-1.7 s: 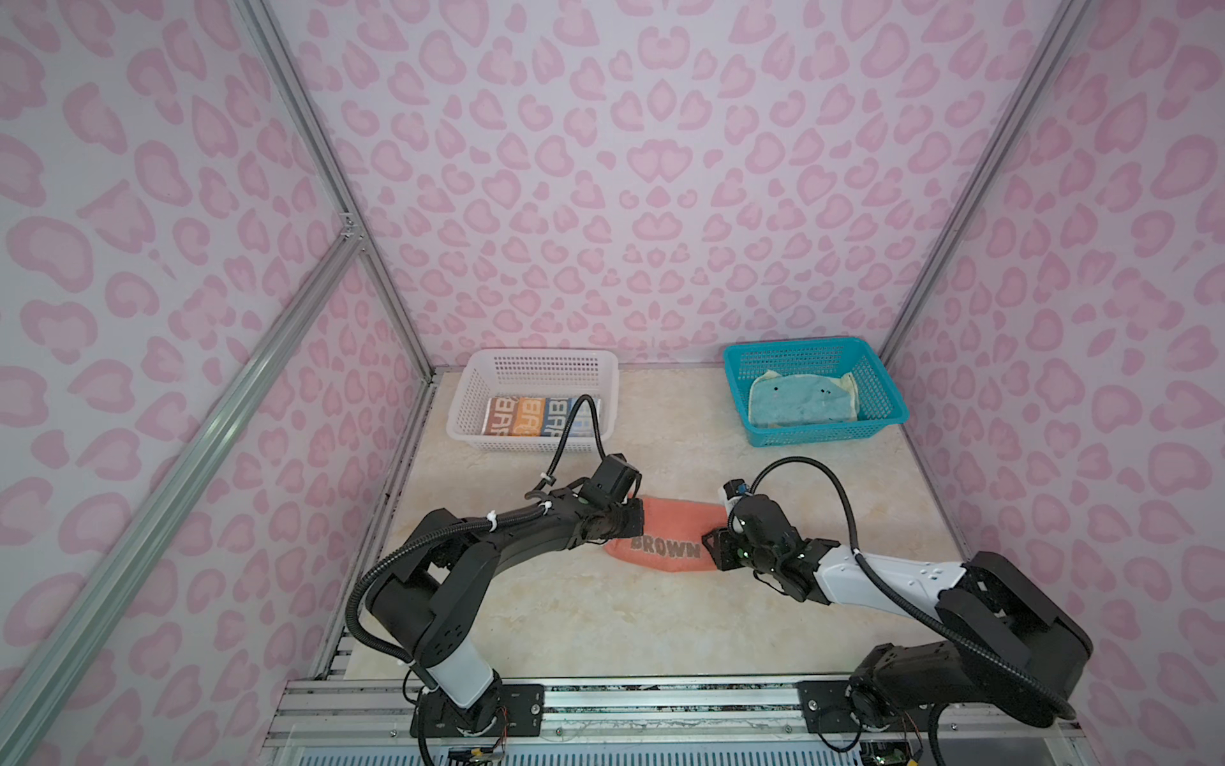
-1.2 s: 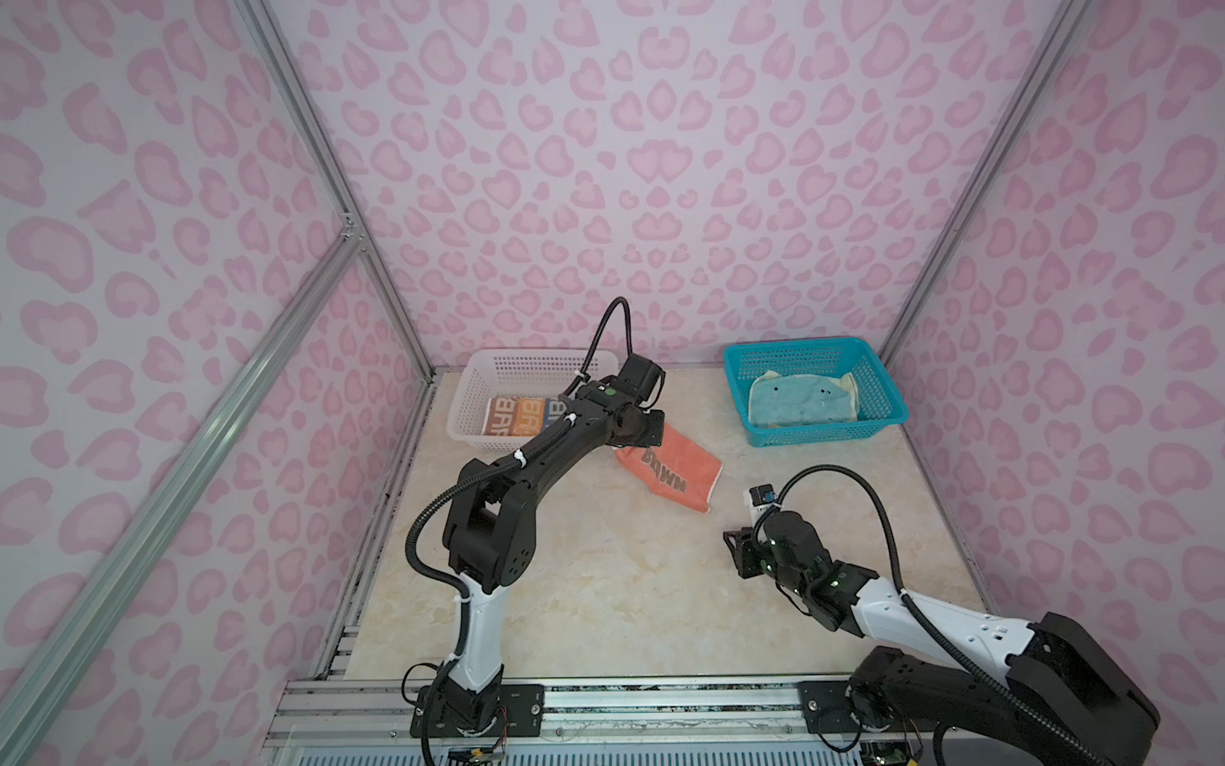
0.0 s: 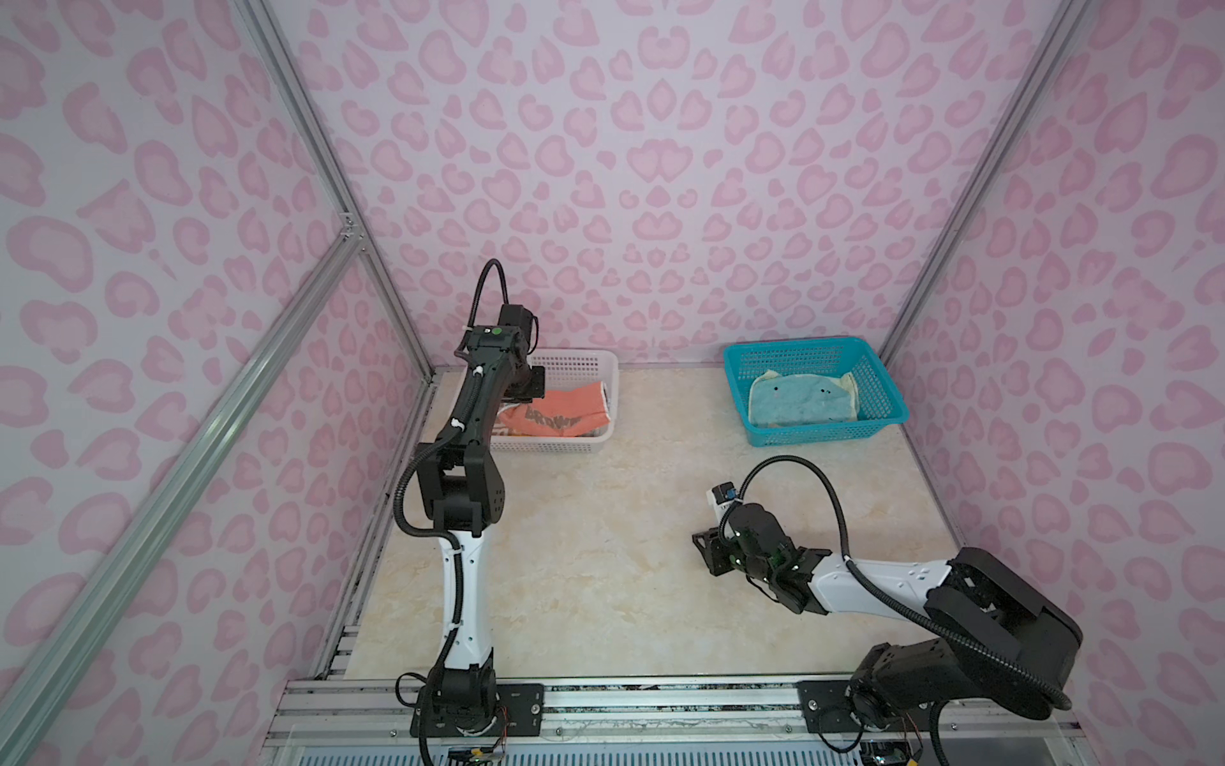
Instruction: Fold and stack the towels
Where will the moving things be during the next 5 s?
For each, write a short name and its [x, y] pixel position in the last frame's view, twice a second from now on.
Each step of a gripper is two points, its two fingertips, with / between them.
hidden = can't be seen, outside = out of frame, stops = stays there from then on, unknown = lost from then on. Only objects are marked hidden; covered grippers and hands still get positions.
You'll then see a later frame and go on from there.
teal and yellow towel: [802, 398] [802, 398] [802, 398] [802, 398] [802, 398] [802, 398] [802, 398] [800, 399] [787, 413] [754, 439] [721, 466]
robot's left gripper: [524, 399]/[528, 399] [490, 404]/[524, 408] [486, 412]/[529, 415] [481, 383]/[530, 379] [540, 421]/[588, 418] [592, 458]/[639, 465] [598, 466]/[645, 474] [594, 469]/[641, 477] [594, 471]/[640, 480] [592, 471]/[638, 480] [573, 470]/[622, 477]
robot's right gripper: [694, 538]/[708, 534] [687, 537]/[701, 532] [686, 515]/[703, 508] [702, 470]/[722, 463] [753, 407]/[788, 405] [767, 387]/[802, 387] [770, 399]/[802, 403] [780, 412]/[787, 412] [792, 412]/[792, 412] [788, 365]/[788, 365] [724, 415]/[724, 414]

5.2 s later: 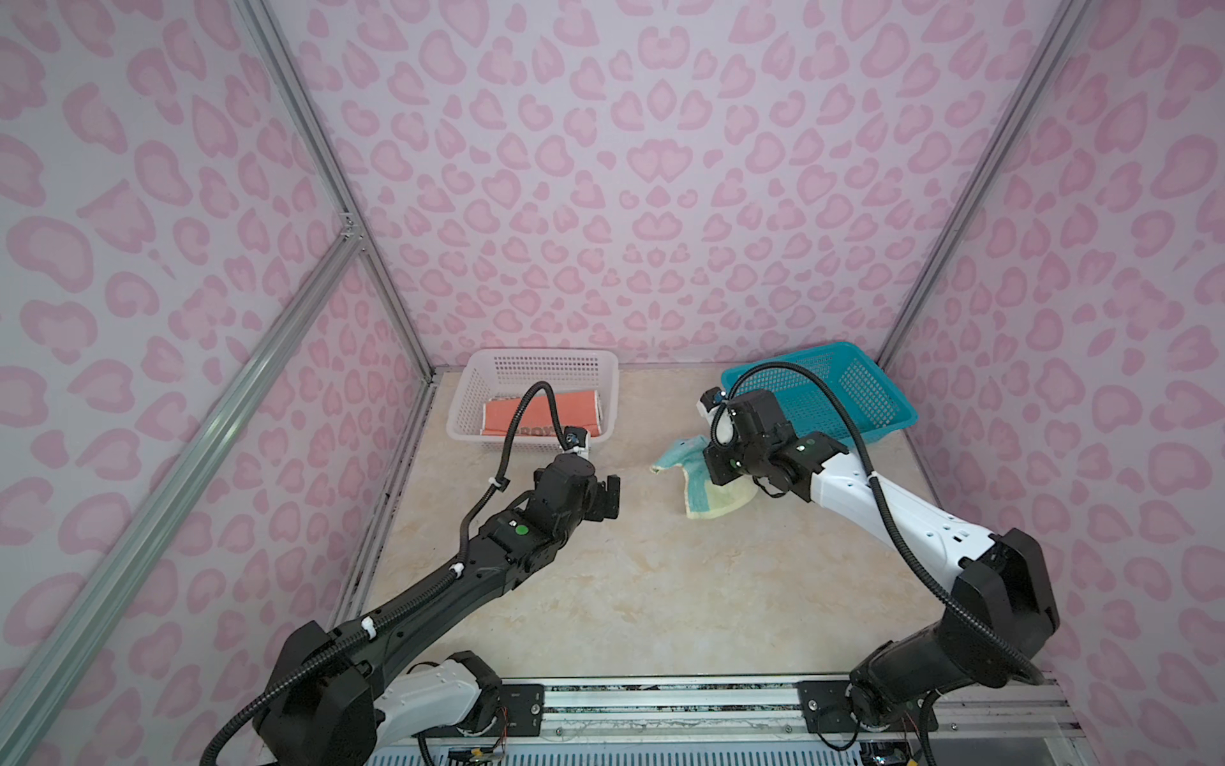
teal and yellow towel: [708, 477] [660, 523] [656, 521] [656, 515] [655, 514] [655, 513] [656, 513] [656, 510] [655, 514] [653, 522] [650, 529]
robot's left gripper: [566, 472]/[616, 479] [545, 489]/[596, 493] [560, 502]/[607, 516] [617, 544]/[650, 568] [633, 565]/[653, 582] [645, 576]/[653, 583] [648, 565]/[650, 567] [630, 533]/[633, 535] [624, 533]/[626, 534] [613, 532]/[630, 540] [605, 527]/[633, 538]
robot's right gripper: [706, 453]/[706, 453] [636, 511]/[647, 505] [663, 482]/[681, 472] [718, 484]/[738, 478] [720, 486]/[739, 480] [721, 488]/[740, 483] [720, 488]/[739, 483] [698, 494]/[712, 481] [657, 534]/[665, 513] [646, 517]/[647, 517] [643, 515]/[644, 514]

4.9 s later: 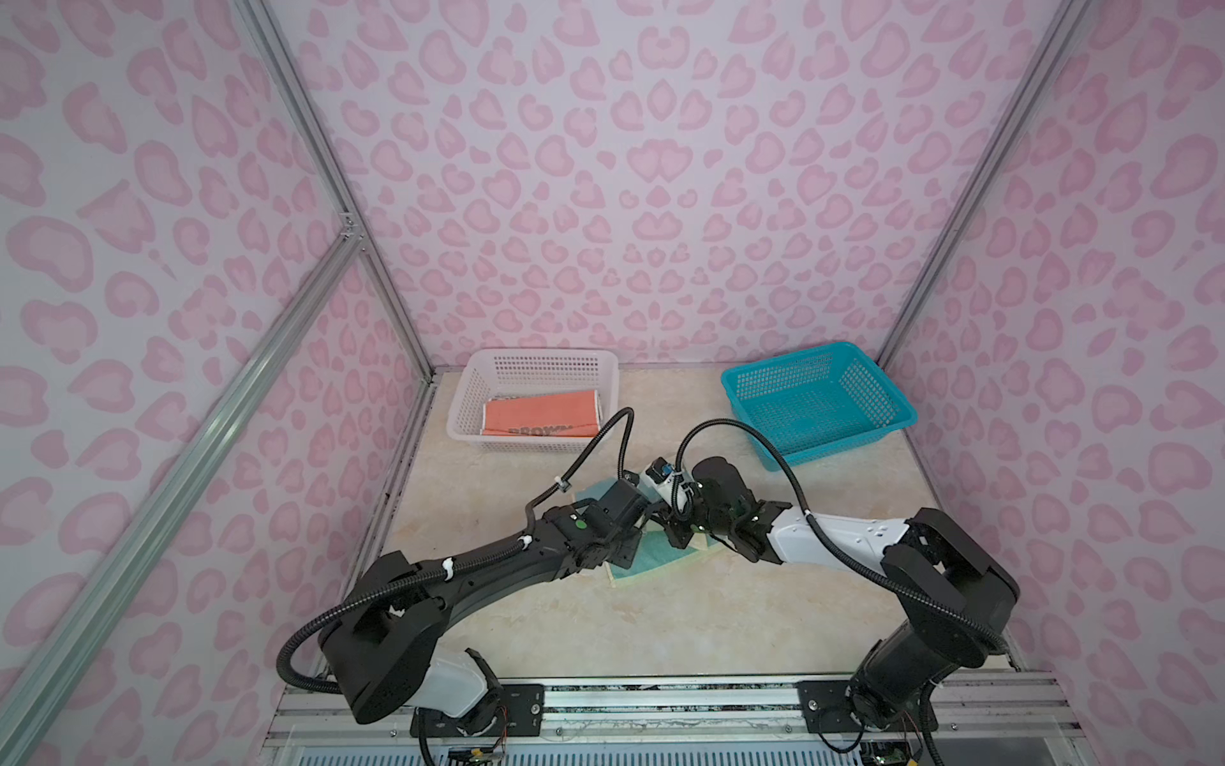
teal and yellow towel: [651, 529] [649, 529] [649, 529] [648, 529] [648, 526] [651, 515] [654, 504] [664, 495] [673, 499] [681, 508] [679, 518]
robot's left gripper: [610, 532]/[629, 540] [599, 516]/[646, 533] [598, 516]/[632, 527] [607, 514]/[608, 515] [602, 505]/[603, 505] [597, 504]/[599, 504] [612, 440]/[614, 440] [618, 423]/[620, 424] [623, 440]/[624, 441] [636, 423]/[637, 423] [634, 429]/[635, 429]
robot's right gripper: [644, 513]/[645, 512] [638, 515]/[639, 514] [634, 509]/[635, 508] [640, 515]/[644, 511] [657, 530]/[663, 524] [669, 530]/[670, 529] [699, 436]/[700, 435] [746, 420]/[747, 419] [767, 436]/[767, 436] [765, 425]/[765, 425] [746, 440]/[746, 440]

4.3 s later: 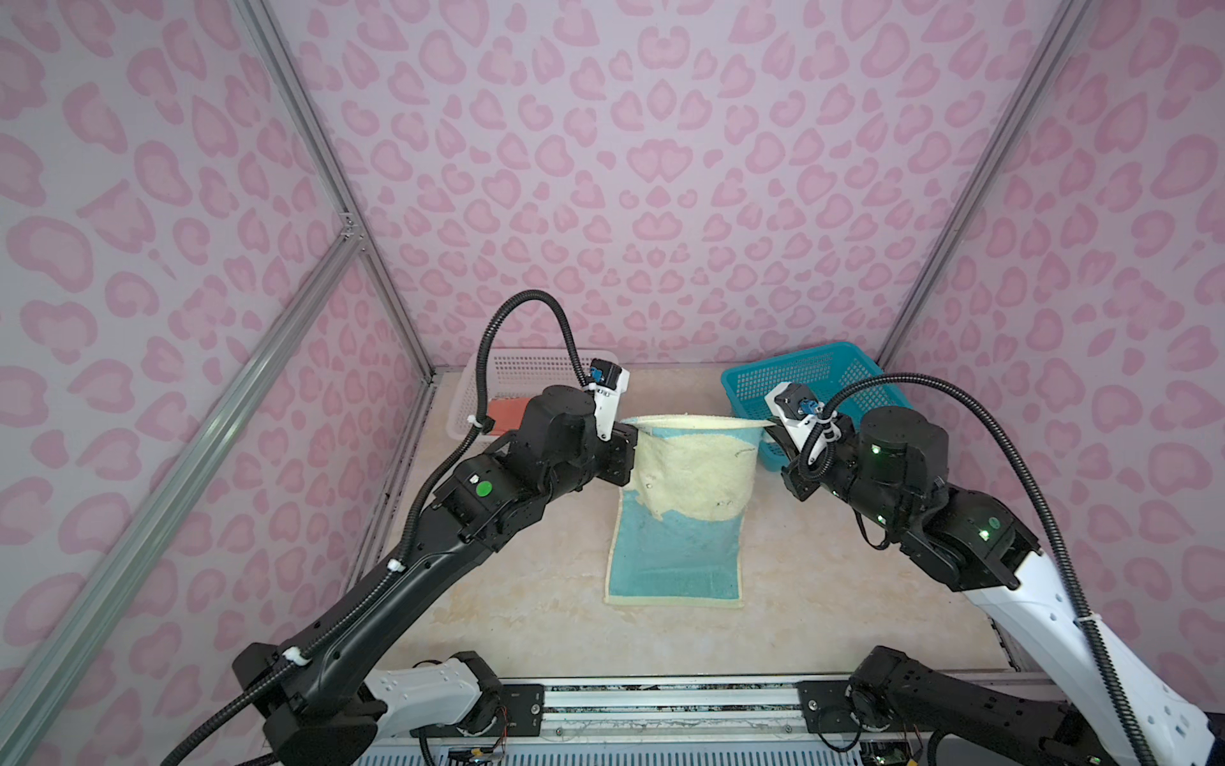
teal and yellow towel: [681, 506] [680, 511] [678, 527] [678, 541] [678, 546] [678, 549] [676, 553] stops
robot's left gripper: [632, 428]/[634, 429] [637, 428]/[638, 428] [630, 447]/[632, 447] [627, 497]/[628, 498] [627, 534]/[628, 535] [615, 564]/[631, 569] [599, 566]/[627, 574] [572, 542]/[613, 547] [556, 538]/[606, 542] [553, 537]/[603, 541] [562, 521]/[612, 523]
robot's right gripper: [770, 423]/[770, 422] [753, 436]/[754, 435] [742, 462]/[742, 462] [735, 518]/[735, 517] [734, 557]/[734, 557] [733, 594]/[740, 591] [718, 611]/[733, 603] [697, 590]/[715, 580] [660, 595]/[676, 582] [640, 635]/[652, 615] [671, 568]/[688, 555]

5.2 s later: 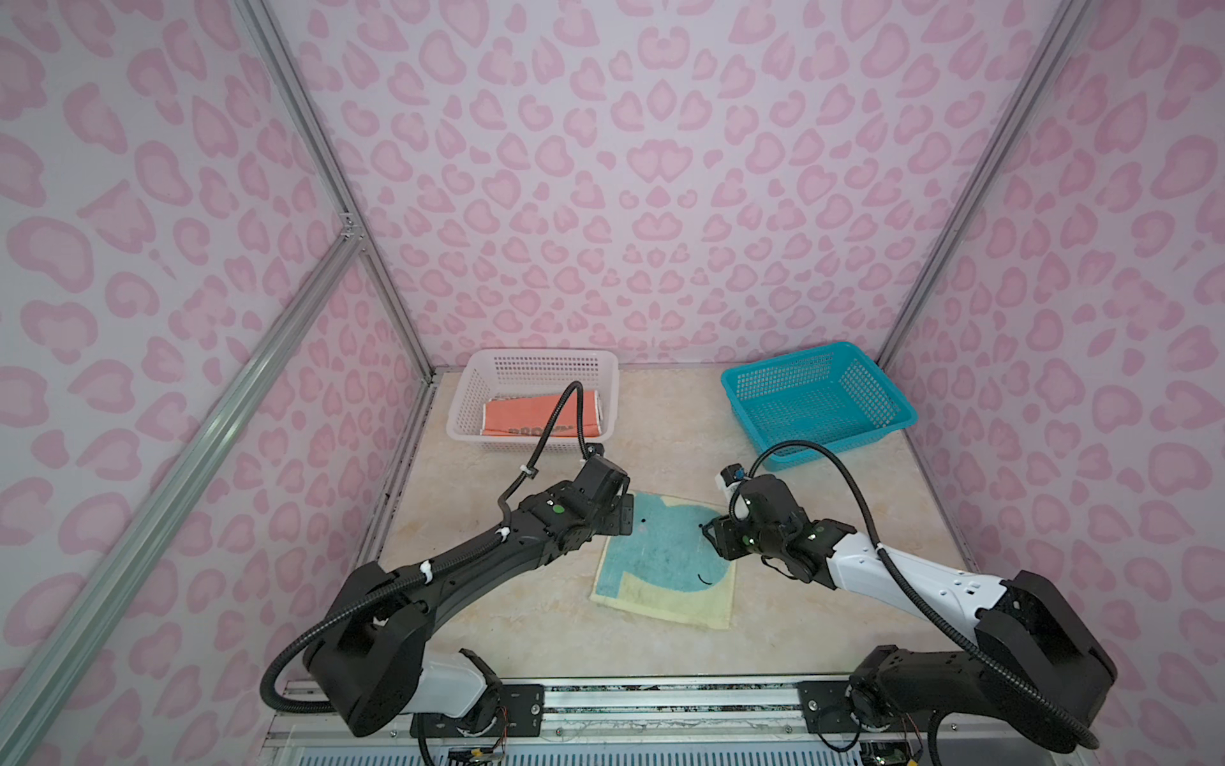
robot's left gripper: [579, 504]/[626, 508] [601, 480]/[641, 486] [609, 487]/[636, 492] [629, 488]/[631, 489] [629, 468]/[631, 468] [618, 478]/[620, 479] [614, 528]/[616, 529] [579, 534]/[626, 541] [582, 545]/[628, 547] [595, 560]/[632, 560] [619, 566]/[627, 566]
robot's right gripper: [703, 531]/[722, 525] [731, 517]/[749, 516] [727, 512]/[737, 511] [729, 512]/[729, 512] [734, 492]/[734, 492] [735, 507]/[736, 507] [730, 571]/[730, 571] [726, 572]/[742, 565] [698, 577]/[712, 571] [702, 570]/[713, 568] [695, 564]/[705, 562]

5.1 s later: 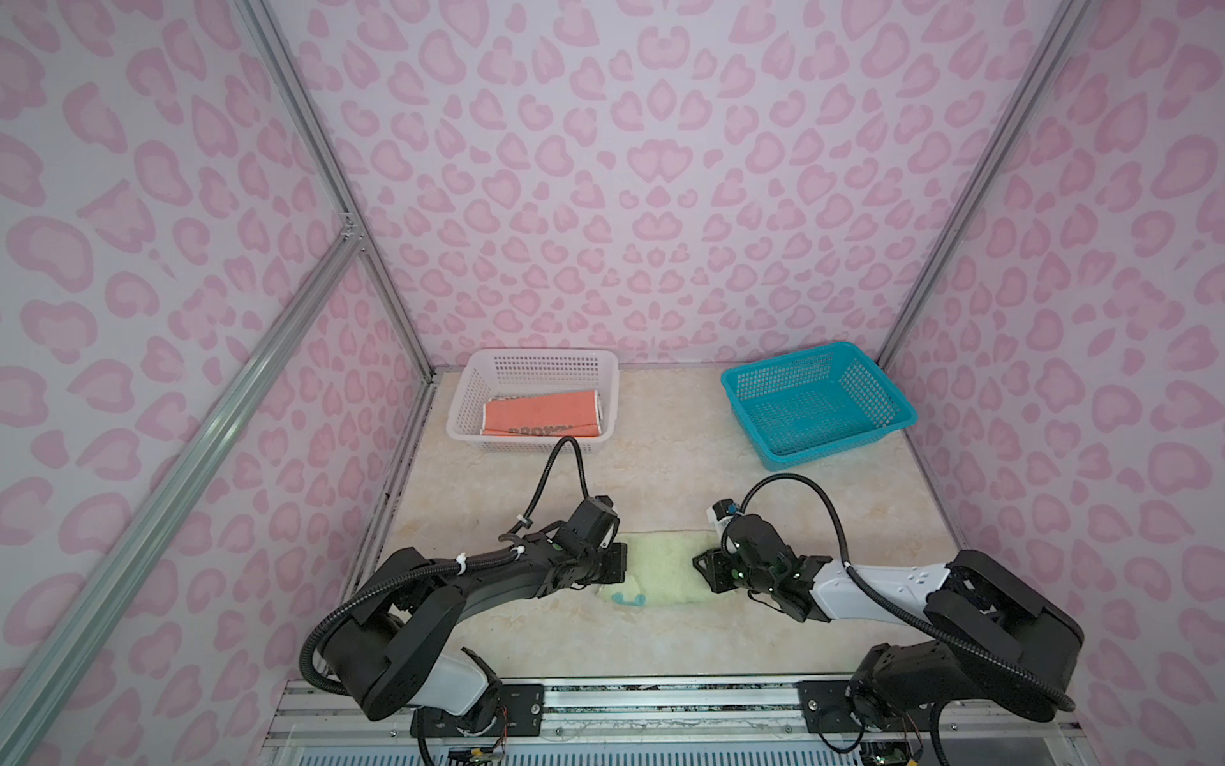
teal and yellow towel: [662, 569] [672, 517] [647, 452] [601, 408] [562, 406] [544, 410] stops
robot's left gripper: [622, 567]/[624, 567] [643, 487]/[645, 488] [625, 414]/[627, 414] [572, 390]/[574, 389] [528, 395]/[530, 395] [503, 398]/[508, 398] [479, 404]/[522, 400] [482, 395]/[526, 386] [498, 434]/[546, 428] [471, 482]/[521, 473] [446, 498]/[492, 480]
robot's right gripper: [694, 563]/[704, 561] [701, 544]/[718, 536] [720, 548]/[738, 537] [716, 557]/[733, 546] [707, 554]/[724, 543] [692, 555]/[708, 543] [687, 547]/[704, 535] [701, 540]/[720, 529] [756, 512]/[781, 507] [801, 487]/[837, 486] [794, 476]/[842, 473]

